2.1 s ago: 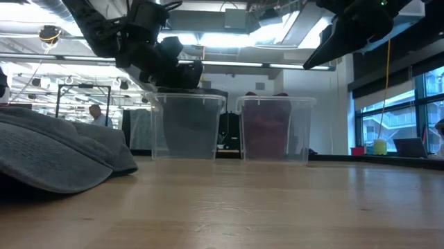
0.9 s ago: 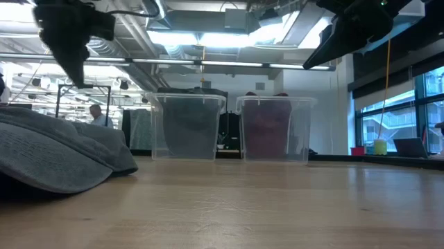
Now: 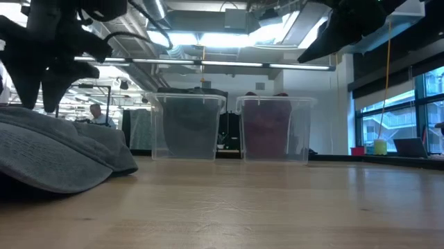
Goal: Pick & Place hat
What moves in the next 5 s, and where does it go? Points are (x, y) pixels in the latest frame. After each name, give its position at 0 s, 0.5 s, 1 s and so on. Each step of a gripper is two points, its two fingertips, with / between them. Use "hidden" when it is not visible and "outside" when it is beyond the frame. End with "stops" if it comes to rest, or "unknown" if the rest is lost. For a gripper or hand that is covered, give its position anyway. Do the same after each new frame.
red baseball cap: hidden hidden hidden hidden (126, 68) (214, 12) (225, 6) (234, 4) (232, 5) (250, 26) (302, 31)
grey baseball cap: (57, 150) (58, 150) (59, 150) (64, 152) (80, 155) stops
robot's left gripper: (48, 111)/(30, 107) (44, 127)/(23, 125) (47, 130)/(33, 130) (52, 119)/(51, 119) (134, 60)/(134, 60) outside outside outside outside outside outside
robot's right gripper: (304, 58)/(299, 61) (304, 57)/(299, 61) (304, 57)/(299, 60) (303, 56)/(298, 59) (298, 49)/(294, 54) outside/(265, 10) outside outside outside outside outside

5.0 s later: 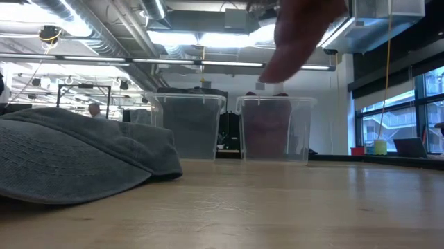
red baseball cap: (302, 31) (327, 61) (306, 68) (285, 75) (271, 83) (269, 94) (270, 108) (269, 115) (268, 118) stops
robot's left gripper: outside (189, 4)/(190, 2) (185, 18)/(188, 17) (182, 30)/(185, 29) (182, 30)/(185, 29) (181, 31)/(183, 31) (180, 33)/(182, 32) stops
robot's right gripper: outside (327, 16)/(326, 17) (288, 6)/(287, 6) (279, 45)/(278, 44) (274, 51)/(274, 50) (274, 64)/(273, 63) (272, 72)/(272, 71) (270, 87)/(269, 85) (269, 91)/(267, 89) (270, 95)/(270, 91) (269, 95)/(270, 92)

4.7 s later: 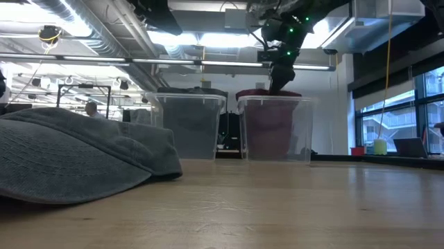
robot's left gripper: (179, 35)/(181, 34) (179, 35)/(181, 34) (179, 35)/(181, 34) (179, 35)/(181, 34) (176, 38)/(178, 37) (165, 49)/(164, 44) (142, 87)/(136, 80) (115, 127)/(105, 123) (109, 156)/(92, 154) (111, 158)/(93, 155) (113, 175)/(99, 176)
robot's right gripper: (271, 95)/(270, 92) (269, 94)/(270, 92) (271, 90)/(274, 90) (270, 88)/(275, 89) (267, 69)/(275, 72) (259, 44)/(263, 50) (264, 61)/(266, 68) (264, 65)/(267, 71) stops

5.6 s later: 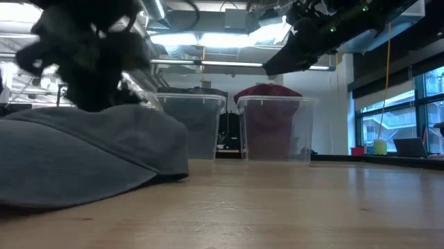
grey baseball cap: (88, 154) (159, 84) (195, 45) (192, 55) (190, 74) (189, 93) (188, 112) (188, 116) stops
robot's left gripper: (119, 142)/(119, 142) (174, 14)/(174, 14) outside (191, 19)/(191, 20) (192, 22)/(192, 22) (190, 59)/(190, 59) (187, 88)/(187, 88) (185, 87)/(184, 90) (178, 77)/(179, 79) (178, 66)/(177, 62) (162, 53)/(164, 48)
robot's right gripper: (265, 68)/(268, 72) (267, 71)/(269, 74) (268, 72)/(269, 75) (268, 72)/(270, 76) (269, 76)/(272, 77) (269, 76)/(272, 78) (270, 78)/(273, 79) (270, 78)/(273, 79) (270, 70)/(273, 75) (298, 59)/(294, 69) (346, 52)/(334, 65)

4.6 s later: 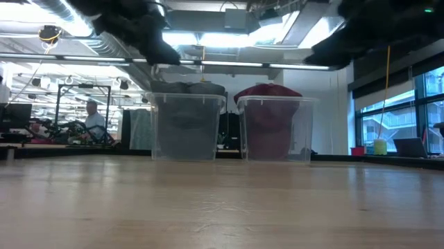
robot's left gripper: (180, 63)/(180, 58) (157, 55)/(159, 50) (149, 58)/(153, 53) (141, 60)/(142, 54) (126, 62)/(127, 56) (125, 70)/(126, 63) (126, 74)/(126, 68) stops
robot's right gripper: (310, 51)/(302, 62) (347, 48)/(335, 63) (349, 43)/(333, 62) (364, 39)/(344, 59) (361, 51)/(341, 70) (358, 54)/(341, 72) (357, 59)/(340, 74) (340, 72)/(338, 75) stops

